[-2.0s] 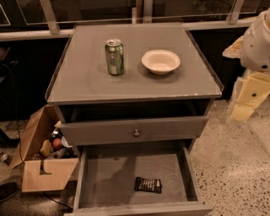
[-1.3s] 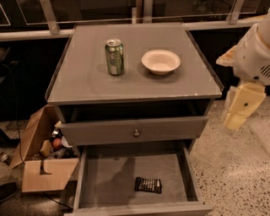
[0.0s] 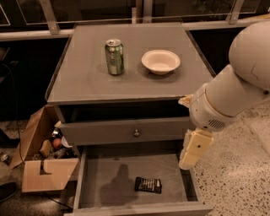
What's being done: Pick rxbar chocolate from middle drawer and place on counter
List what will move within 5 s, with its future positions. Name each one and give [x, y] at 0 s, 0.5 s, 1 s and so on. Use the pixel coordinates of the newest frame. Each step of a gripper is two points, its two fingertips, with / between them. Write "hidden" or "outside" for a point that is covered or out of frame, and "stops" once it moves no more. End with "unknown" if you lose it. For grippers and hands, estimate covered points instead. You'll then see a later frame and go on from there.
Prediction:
robot gripper with yellow fingers: [184, 167]/[179, 102] [179, 178]/[175, 116] [174, 190]/[171, 131] [169, 198]/[167, 141] [166, 198]/[165, 144] [163, 199]/[163, 147] [160, 201]/[161, 153] [158, 200]/[159, 154] [150, 198]/[153, 156] [149, 198]/[153, 157] [149, 197]/[155, 158]

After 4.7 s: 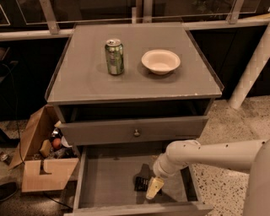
black rxbar chocolate bar: [148, 185] [148, 185] [148, 185] [148, 185] [148, 185] [148, 185] [148, 185] [148, 185] [148, 186] [148, 182] [149, 178]
robot gripper with yellow fingers: [149, 197]/[154, 157] [149, 197]/[155, 159] [150, 197]/[157, 161] [149, 199]/[156, 163] [148, 202]/[154, 165] [148, 202]/[153, 166] [146, 200]/[152, 166] [146, 196]/[151, 167] [145, 195]/[151, 168] [146, 189]/[151, 169] [147, 183]/[151, 170]

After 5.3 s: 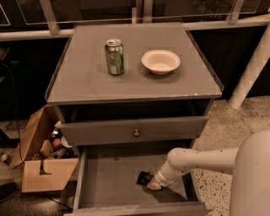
black rxbar chocolate bar: [150, 180] [150, 173] [151, 170] [158, 171] [163, 169] [166, 167] [173, 160] [179, 153] [176, 152] [185, 141] [196, 132]
robot gripper with yellow fingers: [148, 186]/[153, 173] [148, 178]/[153, 165] [148, 175]/[153, 163] [155, 176]/[160, 163] [160, 175]/[166, 160] [163, 173]/[168, 158] [170, 165]/[175, 151] [174, 158]/[180, 143] [171, 157]/[178, 143] [179, 146]/[186, 132] [189, 136]/[197, 122]

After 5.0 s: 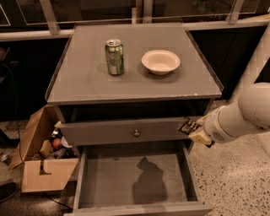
black rxbar chocolate bar: [196, 132] [199, 130] [208, 122] [209, 108] [208, 91] [206, 88] [202, 81] [200, 80] [197, 78] stops
robot gripper with yellow fingers: [189, 136]/[197, 122] [193, 134]/[200, 119] [201, 127]/[209, 111] [203, 113]/[212, 97] [201, 97]/[209, 80] [199, 94]/[207, 78] [196, 86]/[203, 72] [193, 84]/[201, 71] [190, 82]/[197, 70] stops

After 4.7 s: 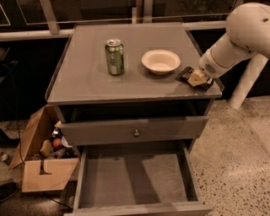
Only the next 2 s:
robot gripper with yellow fingers: [189, 82]/[196, 70] [190, 83]/[197, 71] [188, 87]/[198, 70] [185, 92]/[199, 67] [181, 97]/[201, 64]

